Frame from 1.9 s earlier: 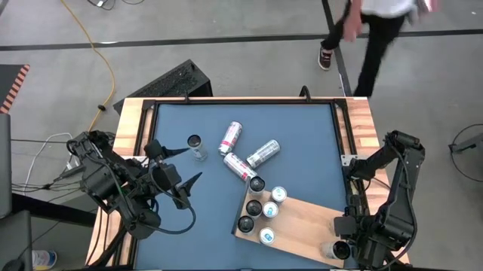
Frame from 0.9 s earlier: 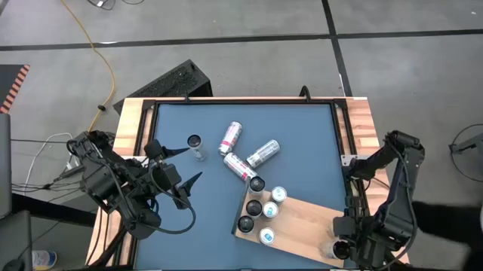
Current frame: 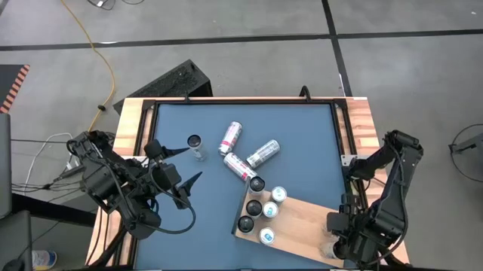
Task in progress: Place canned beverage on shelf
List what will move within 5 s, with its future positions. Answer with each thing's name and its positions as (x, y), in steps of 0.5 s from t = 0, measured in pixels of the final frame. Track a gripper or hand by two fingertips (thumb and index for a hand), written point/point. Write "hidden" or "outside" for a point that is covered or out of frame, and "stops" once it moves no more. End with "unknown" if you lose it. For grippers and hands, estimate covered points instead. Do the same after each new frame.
robot's left gripper: (193, 150)/(204, 173) (193, 150)/(203, 173) (193, 150)/(203, 173) (193, 152)/(203, 175) (193, 152)/(203, 175) (193, 152)/(203, 175) (193, 153)/(202, 176) (204, 138)/(210, 158) (204, 136)/(210, 154) (204, 139)/(209, 157) (208, 143)/(211, 161)
robot's right gripper: (338, 233)/(339, 217) (339, 238)/(337, 221) (338, 233)/(336, 217) (339, 234)/(339, 216) (337, 235)/(338, 214) (331, 233)/(331, 212) (286, 189)/(287, 169) (276, 154)/(275, 136) (262, 126)/(265, 108) (260, 134)/(261, 118) (266, 148)/(263, 133)

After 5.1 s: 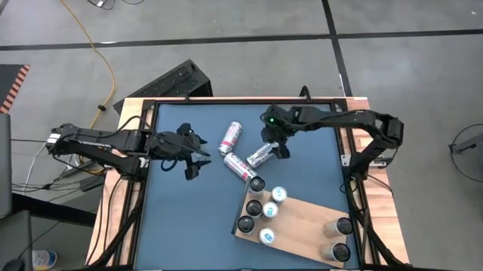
silver beverage can with black lid: (263, 154) (263, 150) (262, 142) (266, 124) (272, 129) (282, 124) (289, 116) (289, 116) (290, 123) (292, 125) (300, 121)
robot's left gripper: (208, 143)/(212, 161) (208, 137)/(213, 154) (207, 135)/(212, 152) (207, 136)/(212, 152) (210, 143)/(215, 160) (215, 151)/(217, 169) (214, 152)/(217, 171) (213, 156)/(215, 176) (212, 162)/(213, 182) stops
robot's right gripper: (267, 151)/(263, 136) (272, 157)/(268, 144) (275, 147)/(272, 138) (282, 118)/(278, 109) (290, 116)/(285, 111) (301, 113)/(293, 108) (303, 107)/(293, 101) (300, 111)/(291, 105) (301, 122)/(290, 115) (300, 129)/(288, 118) (287, 127)/(278, 113)

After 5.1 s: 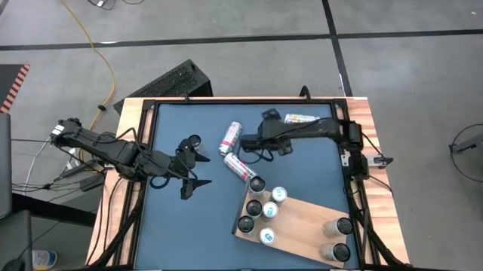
silver beverage can with black lid: (301, 120) (303, 111) stops
hand of operator on the right: outside outside outside (361, 262)/(374, 249) outside outside outside (322, 254)/(343, 248) outside (316, 246)/(341, 242) outside
robot's left gripper: (211, 161)/(212, 181) (210, 161)/(212, 181) (210, 160)/(212, 180) (211, 158)/(213, 177) (219, 144)/(221, 164) (240, 115)/(244, 131) (227, 107)/(230, 125) (205, 98)/(209, 117) (199, 104)/(204, 122) (200, 110)/(204, 129) (198, 112)/(202, 131)
robot's right gripper: (285, 132)/(279, 116) (299, 118)/(305, 103) (307, 103)/(313, 90) (310, 98)/(315, 85) (296, 99)/(303, 86) (321, 75)/(339, 64) (313, 79)/(323, 75) (301, 84)/(301, 84) (318, 75)/(318, 75) (298, 74)/(298, 74) (289, 78)/(289, 78)

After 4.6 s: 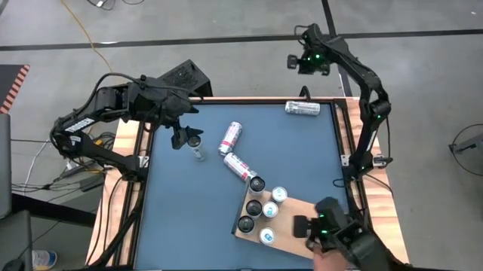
hand of passerby on the left: outside outside outside outside outside outside outside outside (402, 73)/(405, 82) (374, 12)/(375, 20) outside
robot's left gripper: (199, 112)/(204, 130) (199, 110)/(203, 129) (249, 98)/(251, 117) (252, 91)/(255, 96) (247, 75)/(249, 82) (241, 73)/(240, 75) (230, 66)/(227, 64) (230, 66)/(226, 64) (230, 66)/(225, 65) (230, 64)/(227, 64) (228, 63)/(225, 63)
robot's right gripper: (296, 74)/(296, 74) (311, 80)/(311, 80) (341, 80)/(341, 80) (341, 97)/(341, 97) (322, 88)/(322, 88) (311, 96)/(312, 94) (293, 91)/(299, 80) (297, 96)/(310, 94) (299, 66)/(313, 64) (298, 69)/(307, 71) (314, 82)/(314, 82)

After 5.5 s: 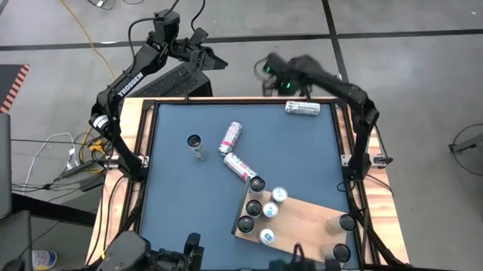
robot's right gripper: (286, 90)/(286, 90) (296, 105)/(296, 105) (312, 113)/(312, 113) (317, 111)/(317, 111) (297, 116)/(297, 116) (317, 109)/(317, 109) (304, 109)/(306, 111) (300, 102)/(308, 113) (298, 105)/(303, 117) (297, 110)/(302, 120) (293, 118)/(297, 122)

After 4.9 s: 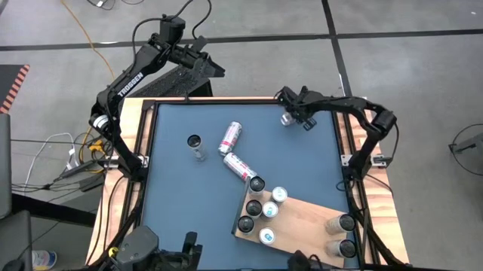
silver beverage can with black lid: (297, 114) (304, 125) (308, 126) (309, 128) (304, 125) (301, 100) (293, 80) (287, 74) (281, 74) stops
robot's left gripper: (226, 70)/(225, 72) (226, 70)/(225, 72) (226, 70)/(226, 72) (226, 70)/(226, 72) (226, 70)/(226, 72) (229, 69)/(225, 71) (251, 76)/(244, 81) (265, 75)/(259, 84) (268, 78)/(262, 89) (268, 72)/(268, 83) (272, 74)/(273, 84)
robot's right gripper: (292, 118)/(297, 122) (298, 125)/(302, 126) (308, 121)/(318, 127) (300, 131)/(312, 137) (300, 130)/(308, 133) (299, 105)/(310, 104) (288, 87)/(300, 82) (279, 85)/(291, 79) (273, 86)/(285, 80) (269, 87)/(280, 80) (267, 90)/(278, 83)

